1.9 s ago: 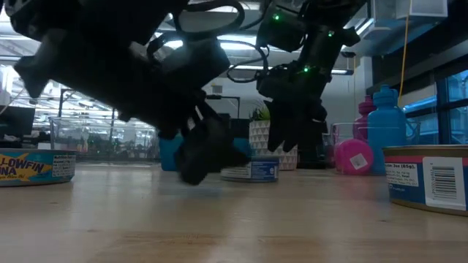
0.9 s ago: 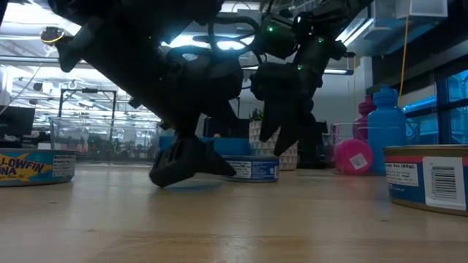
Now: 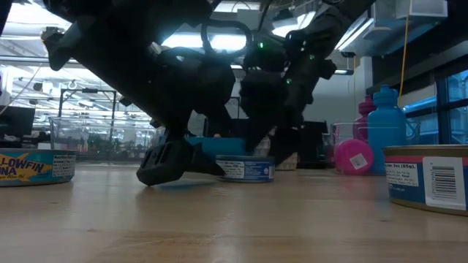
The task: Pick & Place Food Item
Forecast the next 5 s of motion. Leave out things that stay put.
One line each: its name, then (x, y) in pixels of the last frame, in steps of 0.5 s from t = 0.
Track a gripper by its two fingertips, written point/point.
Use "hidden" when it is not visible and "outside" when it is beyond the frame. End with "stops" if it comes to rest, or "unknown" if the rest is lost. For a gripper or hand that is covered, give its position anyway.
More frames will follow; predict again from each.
small blue tuna can: (245, 169) (233, 161) (225, 154) (225, 153) (225, 152) (227, 149) (226, 147) (223, 145) (220, 145) stops
robot's left gripper: (223, 151)/(211, 194) (222, 157)/(211, 199) (219, 158)/(208, 201) (219, 151)/(212, 195) (219, 147)/(213, 194) (215, 144)/(215, 189) (212, 144)/(216, 188) (207, 150)/(216, 191) (206, 151)/(215, 191) (202, 149)/(212, 191) (200, 158)/(208, 201)
robot's right gripper: (247, 153)/(264, 173) (224, 122)/(238, 155) (216, 86)/(225, 129) (212, 77)/(221, 123) (211, 73)/(220, 121) (209, 72)/(217, 119) (210, 69)/(216, 117) (213, 58)/(215, 110) (210, 62)/(214, 112) (207, 68)/(213, 115) (208, 77)/(216, 121)

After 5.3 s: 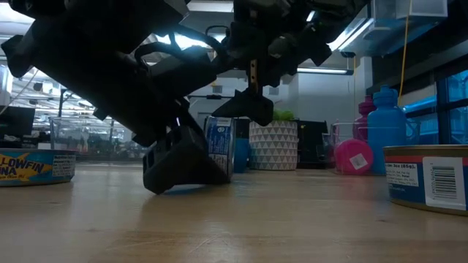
small blue tuna can: (218, 149) (220, 150) (231, 149) (228, 150) (226, 150) (230, 149) stops
robot's left gripper: (198, 161)/(208, 204) (195, 160)/(206, 202) (194, 160)/(205, 202) (183, 151)/(192, 191) (173, 99)/(156, 135) (199, 64)/(158, 85) (234, 91)/(185, 99) (241, 110)/(194, 121) (254, 121)/(205, 135) (258, 134)/(212, 147) (248, 137)/(219, 145)
robot's right gripper: (208, 79)/(216, 122) (204, 83)/(213, 122) (200, 68)/(208, 109) (209, 94)/(223, 120) (234, 97)/(249, 109) (297, 68)/(315, 74) (361, 30)/(376, 53) (408, 29)/(412, 57) (429, 20)/(422, 52) (430, 12)/(421, 48) (431, 7)/(421, 46)

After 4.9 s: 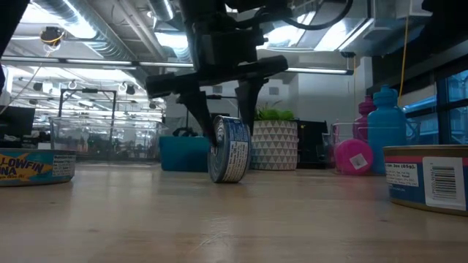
small blue tuna can: (229, 149) (230, 143) (228, 119) (208, 77) (165, 81) (152, 104) (139, 127) (140, 145) (142, 150) (142, 156) (142, 158)
robot's left gripper: (251, 136)/(219, 145) (238, 139)/(221, 144) (241, 110)/(230, 115) (207, 74)/(207, 74) (158, 82)/(162, 80) (139, 106)/(145, 103) (128, 128)/(135, 124) (132, 147)/(140, 142) (135, 150)/(147, 143) (128, 139)/(141, 135) (164, 68)/(169, 65)
robot's right gripper: (430, 9)/(421, 47) (431, 2)/(420, 44) (432, 2)/(420, 44) (433, 3)/(419, 44) outside/(429, 39) outside/(437, 36) outside/(435, 35) outside/(436, 35) outside/(441, 37) outside/(436, 40) outside/(428, 42)

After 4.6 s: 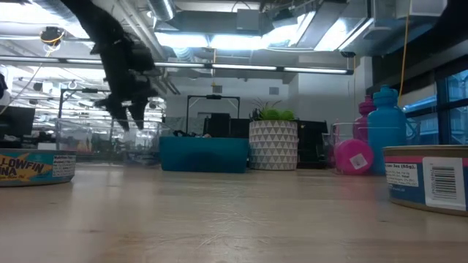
blue and pink salmon can: (441, 180) (441, 180) (441, 180) (441, 180) (441, 180) (441, 180) (439, 180) (436, 181) (420, 179) (400, 177) (387, 176)
robot's left gripper: (126, 133)/(139, 131) (165, 49)/(166, 44) (116, 50)/(103, 37) (267, 73)/(269, 37) (334, 113)/(339, 67) (329, 159)/(340, 158) (344, 166)/(349, 198) (378, 168)/(388, 214) (356, 204)/(356, 253) (342, 202)/(342, 250) (318, 170)/(318, 218)
robot's right gripper: outside/(436, 40) (442, 1)/(423, 44) (371, 68)/(377, 83) outside outside (444, 135)/outside (421, 134)/(467, 158) (414, 126)/(466, 162) (363, 83)/(404, 134) (353, 56)/(390, 116) outside/(352, 67)

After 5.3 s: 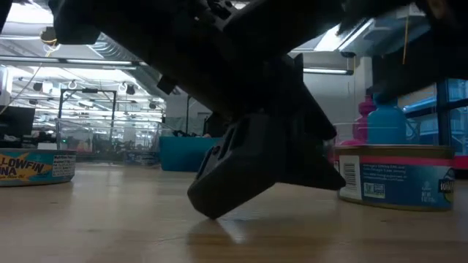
blue and pink salmon can: (395, 178) (395, 178) (385, 179) (379, 184) (377, 186) (377, 186) (377, 186) (389, 178) (410, 181) (426, 191) (436, 192)
robot's left gripper: (308, 176)/(307, 221) (297, 159)/(300, 201) (291, 152)/(295, 192) (288, 155)/(292, 195) (257, 167)/(246, 208) (302, 44)/(287, 85) (300, 40)/(295, 81) (214, 27)/(206, 35) (182, 39)/(174, 45) (179, 45)/(172, 52) (184, 51)/(177, 57)
robot's right gripper: (333, 40)/(375, 100) (409, 144)/(467, 158) (375, 157)/(430, 179) (320, 115)/(371, 161) (342, 132)/(391, 168) (386, 65)/(427, 121) outside (431, 46)/outside outside outside (432, 36)/outside

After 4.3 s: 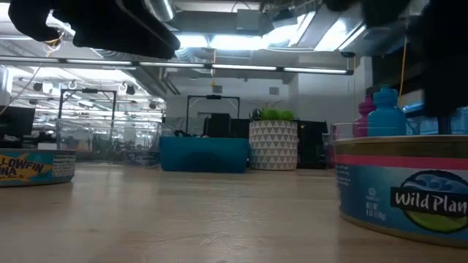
blue and pink salmon can: (423, 190) (432, 191) (441, 193) (450, 194) (406, 186) (288, 172) (284, 170) (281, 168) (277, 167) (268, 161) (259, 155)
robot's left gripper: (180, 44)/(172, 50) (179, 47)/(172, 53) (192, 74)/(184, 85) (199, 85)/(192, 98) (197, 85)/(190, 99) (186, 90)/(179, 107) (197, 98)/(190, 121) (259, 115)/(261, 137) (259, 132)/(259, 151) (252, 132)/(251, 152) (237, 146)/(236, 165)
robot's right gripper: (387, 28)/(444, 116) outside outside outside outside (295, 186)/(336, 186) (267, 101)/(303, 116) (324, 95)/(357, 98) (335, 103)/(365, 96) (311, 142)/(339, 133) (298, 130)/(328, 124)

